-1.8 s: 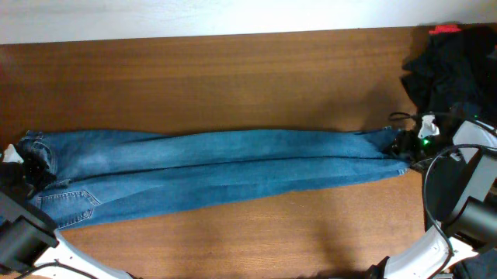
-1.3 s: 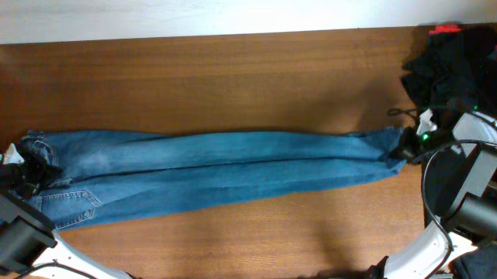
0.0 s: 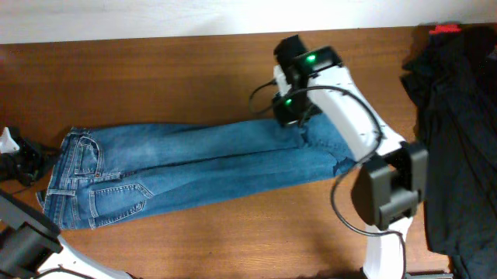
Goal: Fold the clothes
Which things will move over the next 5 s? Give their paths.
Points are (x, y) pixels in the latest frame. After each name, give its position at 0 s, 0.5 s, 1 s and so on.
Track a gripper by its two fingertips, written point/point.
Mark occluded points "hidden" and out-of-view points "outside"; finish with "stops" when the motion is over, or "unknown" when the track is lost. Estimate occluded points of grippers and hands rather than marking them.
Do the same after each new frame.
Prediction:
blue jeans: (183, 164) (182, 164) (180, 164) (180, 164) (180, 164) (180, 164) (180, 164) (181, 164) (180, 163) (174, 165) (169, 167)
robot's right gripper: (285, 125)/(286, 125) (258, 145)/(264, 142) (252, 155)/(263, 149) (261, 135)/(276, 127) (238, 151)/(261, 137) (242, 151)/(270, 139) (251, 154)/(267, 147) (264, 151)/(264, 151) (257, 120)/(257, 120) (195, 132)/(195, 132) (163, 149)/(163, 149)

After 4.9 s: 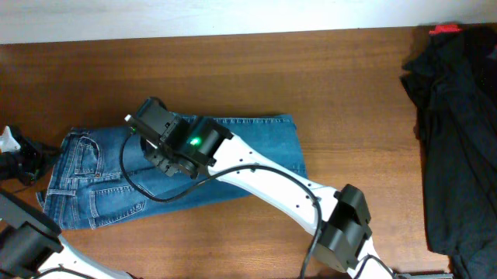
robot's left gripper: (59, 155)/(62, 150) (59, 155)/(62, 150) (57, 159)/(62, 149) (42, 187)/(54, 172) (39, 192)/(62, 163) (41, 194)/(63, 165) (45, 195)/(68, 168) (33, 206)/(59, 178) (42, 197)/(64, 170) (55, 187)/(72, 161) (62, 185)/(77, 160)
robot's right gripper: (164, 147)/(164, 147) (154, 161)/(160, 154) (170, 161)/(191, 135) (243, 116)/(271, 99) (247, 115)/(275, 98) stops

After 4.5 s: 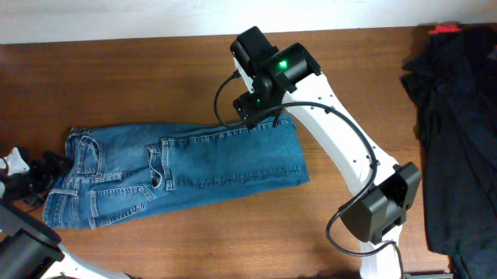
blue jeans: (169, 167) (171, 167) (172, 167) (172, 167) (172, 167) (165, 167) (133, 167) (109, 166) (102, 167) stops
robot's left gripper: (55, 187)/(72, 161) (62, 185)/(77, 160) (64, 179)/(77, 154) (59, 178)/(69, 155) (70, 175)/(81, 154) (80, 169)/(80, 168) (47, 153)/(48, 153) (11, 139)/(11, 139) (8, 176)/(9, 175) (16, 216)/(28, 200) outside/(7, 205)
robot's right gripper: (248, 117)/(277, 101) (247, 118)/(275, 101) (246, 118)/(275, 102) (246, 118)/(275, 102) (246, 118)/(275, 102) (246, 118)/(275, 102) (262, 99)/(294, 89) (318, 83)/(354, 82) (318, 85)/(355, 84) (318, 86)/(355, 85) (318, 89)/(355, 88)

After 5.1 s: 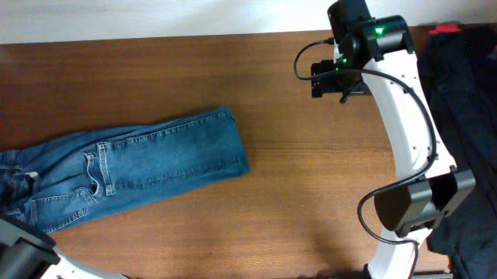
blue jeans: (100, 170) (90, 173) (88, 174) (87, 174) (87, 174) (87, 174) (89, 175) (114, 172) (158, 166) (182, 159) (227, 148)
robot's left gripper: outside/(4, 203) outside outside outside outside outside outside outside/(2, 202) (13, 225)/(32, 188) (12, 180)/(22, 149) (16, 155)/(18, 134)
robot's right gripper: (318, 91)/(355, 90) (318, 93)/(354, 92) (315, 92)/(347, 89) (242, 124)/(268, 111) (219, 139)/(240, 129) (210, 148)/(230, 140) (209, 152)/(214, 150) (247, 137)/(247, 137) (283, 134)/(283, 134) (306, 132)/(307, 132) (319, 129)/(320, 130)

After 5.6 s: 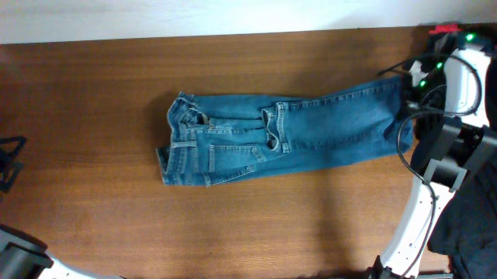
blue jeans: (281, 134) (262, 133) (231, 137) stops
robot's left gripper: (19, 162)/(22, 139) (20, 168)/(25, 143) (29, 162)/(36, 137) (30, 161)/(38, 137) (30, 161)/(38, 137) (96, 128)/(114, 112) (189, 98)/(205, 103) (216, 112)/(216, 112) (198, 119)/(200, 119) stops
robot's right gripper: (400, 115)/(401, 115) (311, 85)/(312, 85) (210, 120)/(211, 119) (193, 146)/(198, 141) (179, 153)/(188, 140) (295, 51)/(337, 45) (350, 86)/(378, 89) (356, 92)/(376, 94) (355, 93)/(375, 94) (247, 103)/(249, 101) (184, 153)/(185, 151)

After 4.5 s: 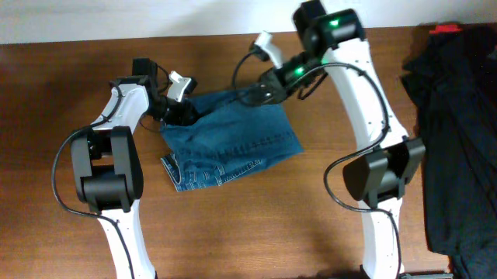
blue jeans: (228, 136) (228, 136) (227, 137) (224, 134) (218, 130) stops
robot's left gripper: (198, 119)/(201, 119) (198, 119)/(202, 120) (198, 120)/(202, 120) (196, 121)/(204, 122) (181, 121)/(199, 120) (166, 94)/(176, 94) (193, 101)/(203, 105) (200, 116)/(211, 123) (202, 123)/(203, 123) (194, 117)/(199, 120) (191, 117)/(200, 121)
robot's right gripper: (247, 103)/(249, 101) (184, 153)/(185, 151) (192, 170)/(194, 167) (194, 175)/(201, 170) (207, 174)/(217, 168) (208, 174)/(219, 168) (259, 95)/(279, 88) (270, 100)/(290, 94) (272, 101)/(293, 95) (273, 102)/(294, 96) (275, 105)/(296, 98)

